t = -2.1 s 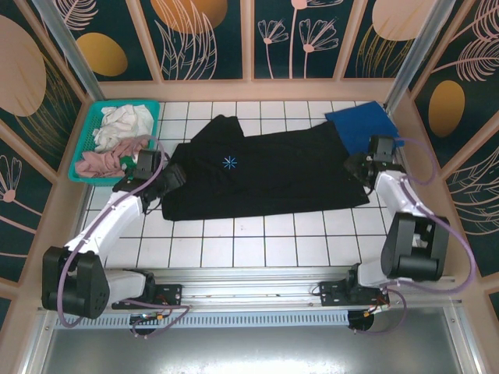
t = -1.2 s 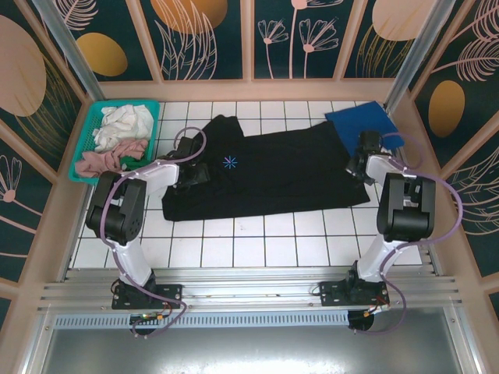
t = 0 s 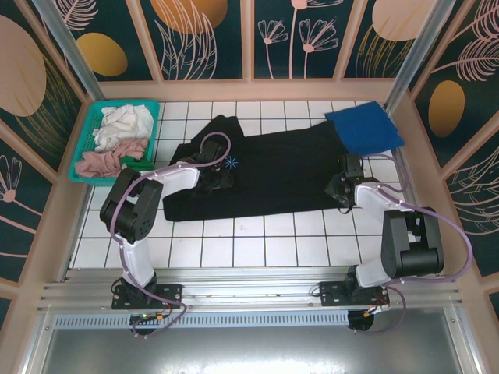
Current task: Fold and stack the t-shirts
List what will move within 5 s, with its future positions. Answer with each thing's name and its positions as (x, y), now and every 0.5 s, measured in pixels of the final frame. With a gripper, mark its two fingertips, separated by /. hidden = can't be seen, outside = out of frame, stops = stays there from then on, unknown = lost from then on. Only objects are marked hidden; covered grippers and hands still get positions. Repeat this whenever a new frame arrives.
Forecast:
robot's left gripper: (217, 183)/(227, 181) (231, 163)/(235, 162) (207, 182)/(221, 178) (233, 174)/(238, 173) (239, 156)/(249, 157) (219, 165)/(240, 166) (209, 168)/(220, 167) (219, 156)/(224, 155) (192, 152)/(214, 149) (176, 189)/(200, 183) (169, 214)/(189, 204)
robot's right gripper: (331, 188)/(341, 195) (328, 193)/(337, 199) (326, 193)/(335, 199) (326, 191)/(336, 198) (326, 191)/(337, 198) (326, 187)/(338, 194) (324, 189)/(337, 196) (323, 190)/(335, 198) (324, 189)/(336, 196) (323, 183)/(336, 190) (328, 200)/(341, 210)

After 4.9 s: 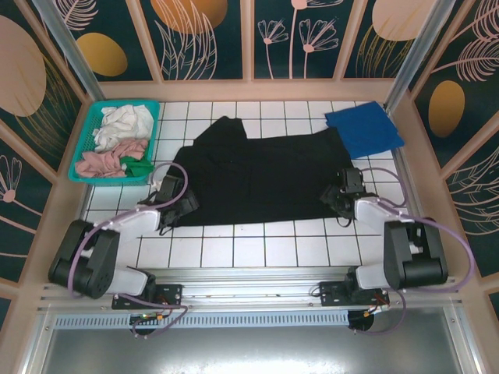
black t-shirt: (262, 175) (260, 182) (253, 189) (253, 189) (253, 189) (253, 189) (252, 189) (252, 188) (252, 188) (252, 188) (253, 200)
robot's left gripper: (169, 209)/(190, 199) (177, 198)/(196, 187) (170, 208)/(188, 195) (176, 154)/(197, 143) (195, 124)/(215, 120) (204, 130)/(211, 129) (210, 119)/(210, 119) (207, 121)/(207, 121) (207, 124)/(207, 124) (207, 125)/(207, 125) (191, 169)/(191, 169)
robot's right gripper: (327, 196)/(340, 205) (333, 186)/(346, 197) (335, 200)/(348, 214) (330, 152)/(342, 161) (325, 142)/(336, 148) (327, 146)/(330, 148) (329, 144)/(331, 145) (328, 142)/(331, 143) (326, 142)/(334, 145) (329, 147)/(330, 147) (339, 156)/(339, 156)

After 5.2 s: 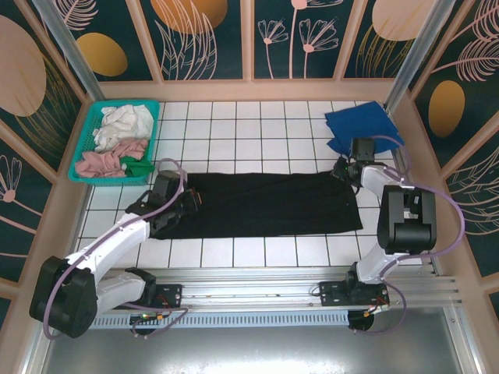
robot's left gripper: (196, 198)/(196, 198) (195, 216)/(195, 216) (188, 216)/(203, 211) (183, 180)/(199, 175) (186, 184)/(193, 182) (187, 183)/(189, 182) (188, 182)/(188, 182) (189, 180)/(189, 180) (188, 181)/(190, 180) (173, 186)/(191, 180) (200, 215)/(206, 214)
robot's right gripper: (338, 171)/(340, 172) (335, 176)/(343, 181) (329, 173)/(337, 178) (341, 172)/(341, 172) (329, 169)/(338, 173) (337, 173)/(338, 174) (361, 175)/(369, 181) (329, 174)/(342, 179) (353, 180)/(355, 181) (355, 178)/(355, 178) (352, 177)/(352, 177)

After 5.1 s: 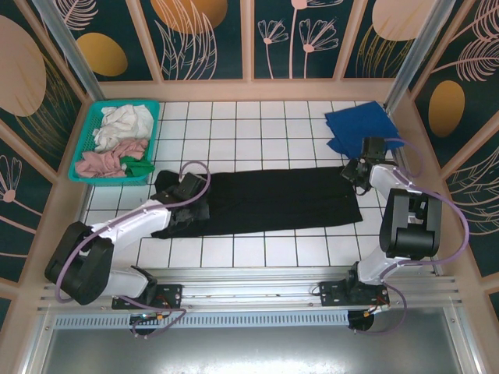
black t-shirt: (254, 202) (252, 190) (251, 184) (252, 182) (253, 188) (253, 193) (254, 198) (261, 199) (264, 200) (265, 202) (266, 203)
robot's left gripper: (201, 208)/(203, 208) (192, 142)/(192, 142) (188, 126)/(188, 126) (187, 132)/(187, 132) (181, 166)/(181, 166) (192, 200)/(192, 200) (186, 200)/(205, 195) (179, 198)/(194, 193) (186, 186)/(201, 180) (218, 208)/(227, 207) (226, 223)/(237, 222)
robot's right gripper: (351, 176)/(351, 176) (351, 152)/(351, 152) (350, 151)/(350, 151) (352, 143)/(352, 144) (347, 167)/(347, 167) (347, 171)/(349, 173) (328, 153)/(339, 158) (339, 181)/(348, 187) (326, 177)/(336, 183) (324, 182)/(334, 188) (324, 186)/(335, 192)

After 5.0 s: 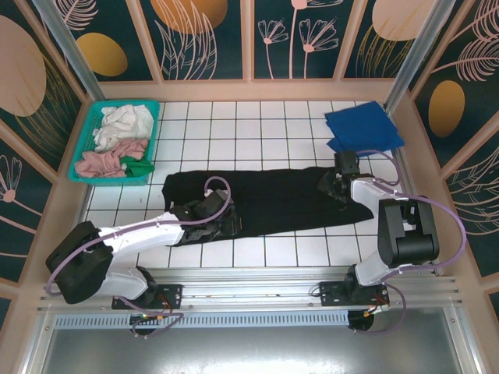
black t-shirt: (266, 203) (266, 203) (266, 203) (267, 203) (267, 200) (266, 197) (262, 193) (257, 189) (253, 189) stops
robot's left gripper: (227, 223)/(237, 223) (211, 205)/(227, 202) (229, 204)/(232, 204) (244, 220)/(254, 221) (199, 192)/(210, 189) (199, 179)/(202, 178) (214, 128)/(226, 125) (211, 147)/(223, 141) (243, 127)/(253, 123) (232, 134)/(250, 129) (202, 226)/(221, 223)
robot's right gripper: (324, 186)/(335, 192) (322, 187)/(332, 193) (321, 188)/(332, 195) (320, 188)/(331, 194) (305, 180)/(316, 184) (318, 182)/(328, 188) (292, 205)/(305, 209) (284, 200)/(297, 203) (252, 218)/(266, 220) (260, 231)/(277, 233) (272, 263)/(286, 263)

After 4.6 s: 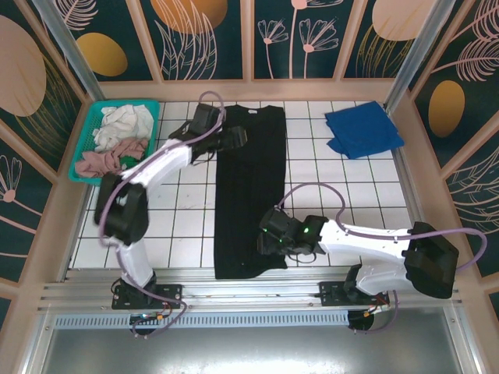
black t-shirt: (250, 192) (250, 192) (250, 192) (250, 192) (250, 192) (250, 191) (250, 181) (250, 167) (249, 159) stops
robot's left gripper: (223, 142)/(242, 138) (203, 237)/(221, 234) (210, 255)/(226, 252) (214, 262)/(231, 259) (212, 276)/(226, 274) (221, 271)/(221, 271) (216, 252)/(216, 252) (213, 190)/(214, 190) (221, 163)/(221, 163) (216, 155)/(225, 153) (207, 180)/(218, 178)
robot's right gripper: (263, 245)/(281, 245) (275, 266)/(287, 266) (276, 267)/(290, 268) (279, 266)/(293, 269) (280, 268)/(287, 270) (275, 261)/(278, 261) (273, 242)/(275, 243) (276, 197)/(277, 197) (272, 171)/(279, 173) (273, 166)/(285, 166) (263, 176)/(278, 168)

